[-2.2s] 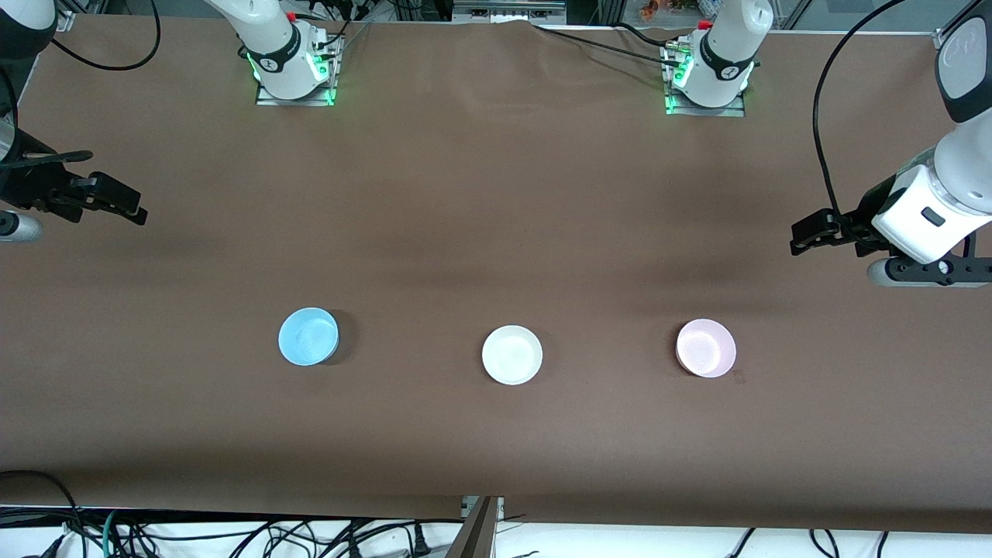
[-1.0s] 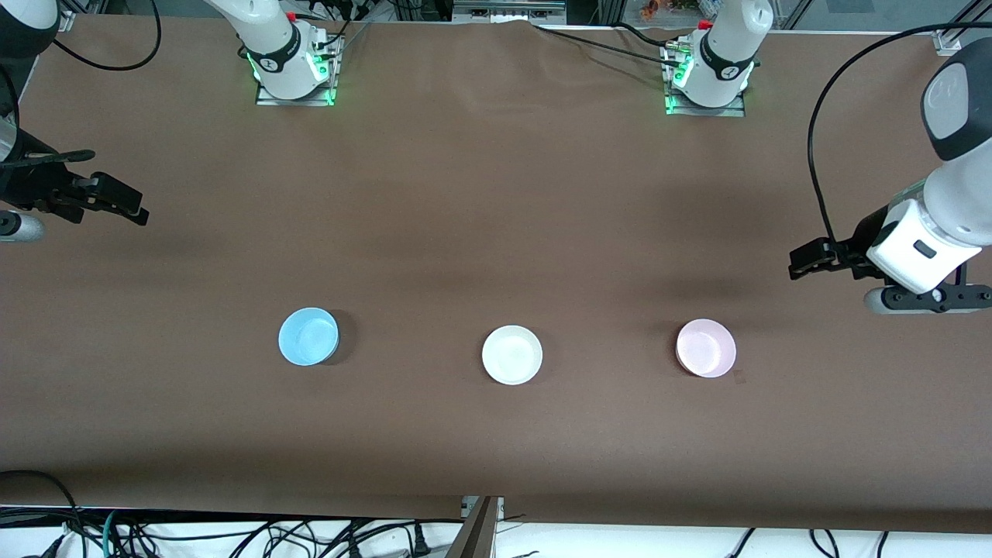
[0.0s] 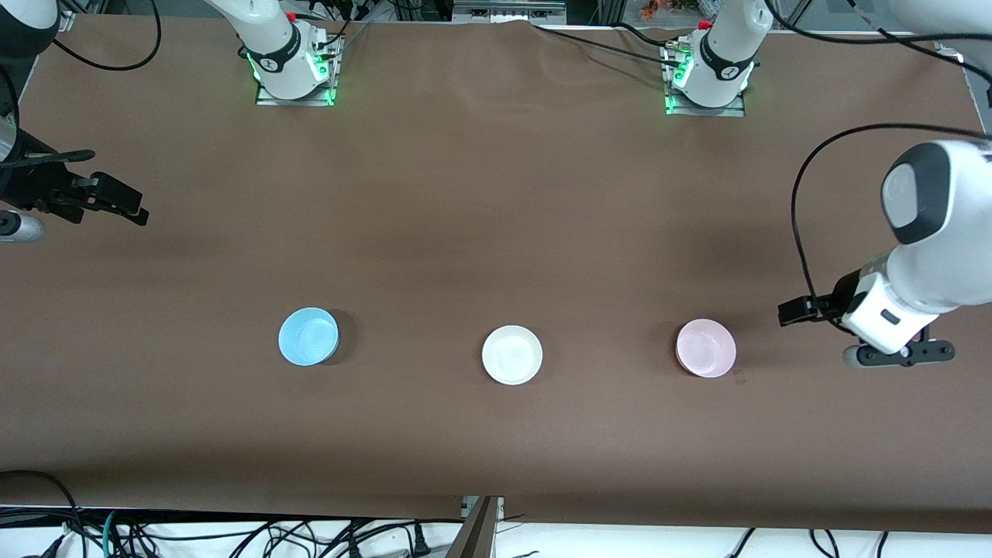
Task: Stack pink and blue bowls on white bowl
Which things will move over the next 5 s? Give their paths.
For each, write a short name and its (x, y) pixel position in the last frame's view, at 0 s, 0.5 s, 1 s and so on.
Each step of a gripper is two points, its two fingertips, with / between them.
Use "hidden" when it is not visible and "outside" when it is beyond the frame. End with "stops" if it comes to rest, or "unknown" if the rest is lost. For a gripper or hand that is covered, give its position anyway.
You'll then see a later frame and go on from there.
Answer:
robot's left gripper: (781, 321)/(833, 317) (754, 345)/(802, 342) (739, 359)/(786, 357) (727, 356)/(772, 355) (717, 354)/(761, 353) (717, 347)/(760, 347) (715, 341)/(757, 342) (712, 339)/(753, 340) (716, 338)/(748, 339) stops

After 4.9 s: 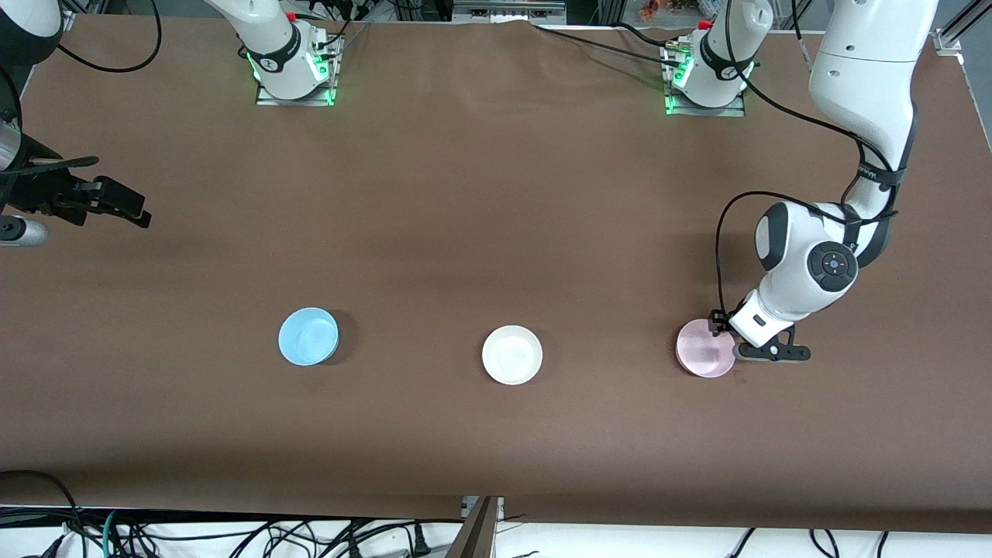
pink bowl: (705, 347) (707, 345) (708, 344) (703, 330) (696, 331) (663, 333) (631, 335) (591, 327) (556, 319) (530, 322) (519, 339)
robot's left gripper: (714, 333)/(742, 335) (718, 333)/(737, 334) (721, 333)/(733, 334) (727, 335)/(728, 335) (725, 336)/(726, 336) (699, 340)/(701, 340) (666, 336)/(667, 336) (613, 321)/(614, 321) (575, 305)/(576, 304) (550, 311)/(551, 310) (540, 328)/(541, 327)
robot's right gripper: (86, 220)/(145, 222) (87, 220)/(145, 222) (87, 220)/(145, 222) (86, 220)/(145, 222) (90, 222)/(148, 225) (101, 232)/(159, 231) (99, 236)/(158, 227) (142, 260)/(195, 252) (143, 264)/(196, 262) (210, 306)/(257, 304) (254, 333)/(296, 332)

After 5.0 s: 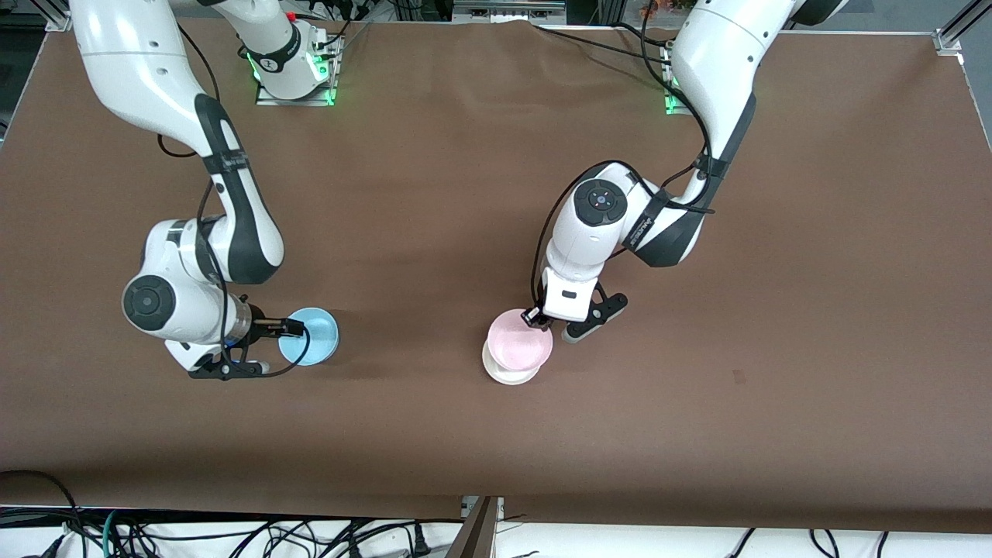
blue bowl: (308, 336) (308, 336) (308, 336) (311, 338) (307, 343) (294, 335) (285, 326) (294, 324) (303, 326) (310, 328) (331, 334)
robot's left gripper: (540, 328)/(541, 327) (539, 338)/(540, 338) (533, 339)/(534, 338) (532, 337)/(533, 336) (532, 337)/(533, 336) (529, 340)/(536, 335) (528, 343)/(536, 337) (529, 345)/(533, 342) (535, 343)/(536, 343) (538, 346)/(538, 346) (543, 350)/(543, 350)
robot's right gripper: (254, 333)/(296, 332) (271, 336)/(299, 336) (276, 335)/(292, 336) (286, 336)/(287, 336) (280, 343)/(281, 343) (267, 332)/(268, 332) (248, 324)/(249, 324) (266, 321)/(266, 321) (273, 321)/(273, 321) (274, 322)/(274, 323) (297, 330)/(298, 330)

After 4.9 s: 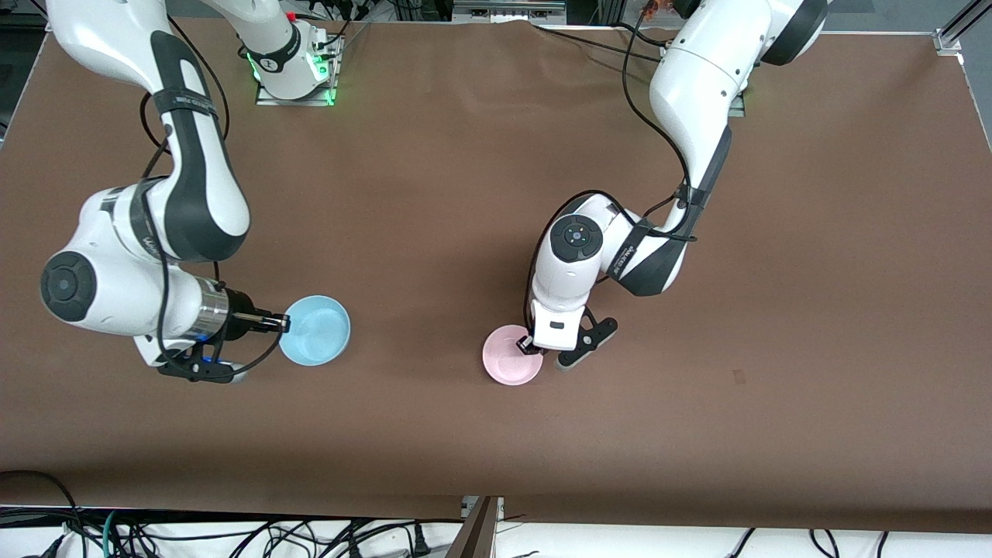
blue bowl: (315, 330) (373, 342) (438, 359) (481, 359) (504, 343) (507, 344) (508, 348) stops
robot's left gripper: (539, 351)/(540, 350) (557, 350)/(557, 350) (602, 346)/(602, 346) (652, 342)/(652, 342) (698, 341)/(699, 341) (738, 345)/(739, 345) (777, 343)/(778, 343) (802, 335)/(802, 335) (826, 320)/(826, 320) (832, 293)/(832, 293) (854, 273)/(855, 273)
robot's right gripper: (285, 326)/(286, 326) (340, 336)/(341, 336) (421, 343)/(421, 343) (477, 343)/(478, 343) (487, 324)/(488, 324) (486, 326)/(486, 327) (488, 331)/(489, 331) (493, 331)/(494, 332) (490, 333)/(492, 334) (466, 325)/(489, 345) (347, 339)/(386, 365)

